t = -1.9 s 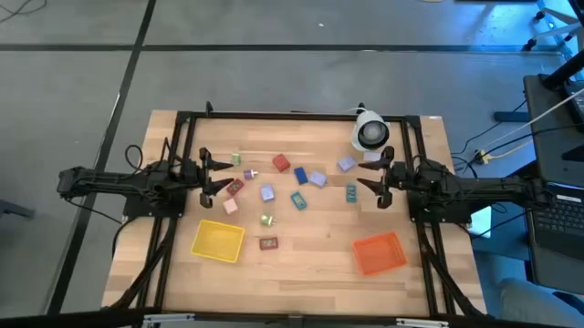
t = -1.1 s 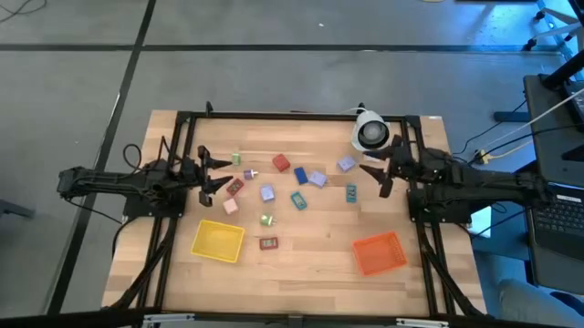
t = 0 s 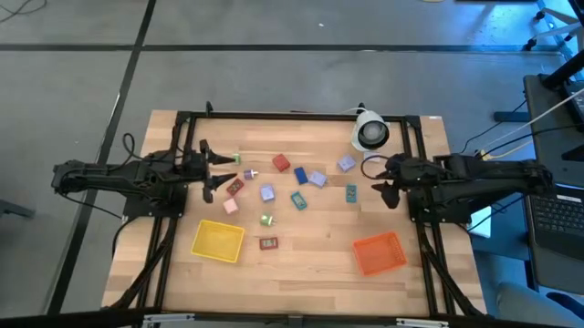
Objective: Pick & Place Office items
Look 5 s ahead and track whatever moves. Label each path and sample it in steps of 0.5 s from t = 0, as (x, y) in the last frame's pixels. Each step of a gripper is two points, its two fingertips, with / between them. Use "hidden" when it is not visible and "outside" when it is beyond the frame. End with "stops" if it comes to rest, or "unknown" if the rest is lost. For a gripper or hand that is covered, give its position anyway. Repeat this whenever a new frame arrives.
robot's right gripper: (372, 187)/(377, 177) (367, 187)/(377, 175) (369, 182)/(378, 170) (365, 172)/(375, 161) (368, 168)/(378, 158) (365, 167)/(374, 156) (365, 167)/(375, 157) (359, 171)/(369, 161) (350, 171)/(359, 162) (346, 159)/(357, 150) (372, 144)/(386, 138)

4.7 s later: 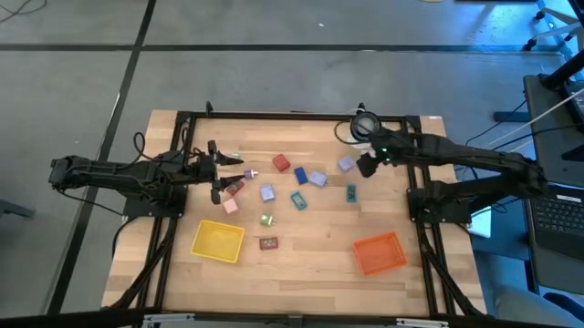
white round device with dark rim: (364, 129) (363, 129) (363, 129) (362, 129) (362, 129) (362, 130) (360, 130) (353, 131) (339, 130) (333, 133) (330, 134)
robot's right gripper: (362, 157)/(374, 148) (374, 138)/(388, 132) (375, 129)/(389, 125) (372, 127)/(385, 122) (374, 127)/(384, 123) (375, 128)/(381, 125) (375, 128)/(379, 127) (366, 127)/(369, 126) (350, 129)/(353, 128) (344, 131)/(348, 130) (337, 132)/(347, 126)

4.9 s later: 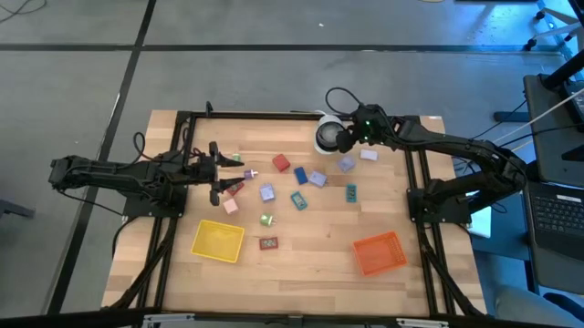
robot's right gripper: (338, 132)/(348, 127) (338, 131)/(348, 124) (362, 143)/(373, 136) (365, 158)/(373, 146) (362, 158)/(370, 147) (370, 160)/(376, 148) (363, 159)/(370, 148) (367, 147)/(378, 139) (367, 144)/(379, 137) (350, 127)/(359, 122) (341, 135)/(350, 128)

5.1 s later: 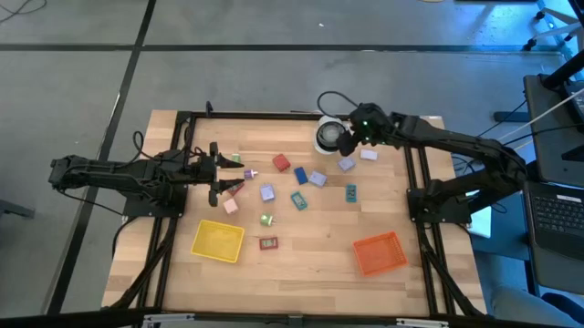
robot's right gripper: (340, 136)/(350, 129) (341, 135)/(349, 129) (341, 137)/(349, 131) (385, 132)/(395, 123) (384, 161)/(390, 151) (377, 151)/(389, 150) (364, 140)/(375, 142) (364, 145)/(380, 146) (362, 147)/(377, 148) stops

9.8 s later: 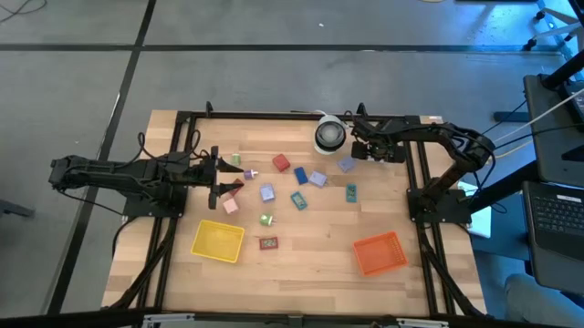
pale lavender eraser block: (376, 157) (375, 154) (375, 148) (372, 143) (368, 138) (357, 141) (335, 155) (315, 167) (306, 172) stops
robot's left gripper: (244, 172)/(244, 185) (244, 168)/(244, 181) (247, 159)/(248, 172) (254, 154)/(256, 166) (274, 148)/(277, 160) (286, 140)/(291, 152) (304, 152)/(308, 170) (306, 156)/(309, 175) (315, 159)/(318, 177) (314, 162)/(318, 179) (315, 166)/(317, 177)
robot's right gripper: (368, 159)/(384, 161) (367, 155)/(383, 157) (368, 148)/(384, 149) (371, 133)/(386, 135) (364, 134)/(375, 134) (355, 146)/(358, 140) (328, 166)/(330, 156) (313, 174)/(312, 164) (305, 183)/(303, 172) stops

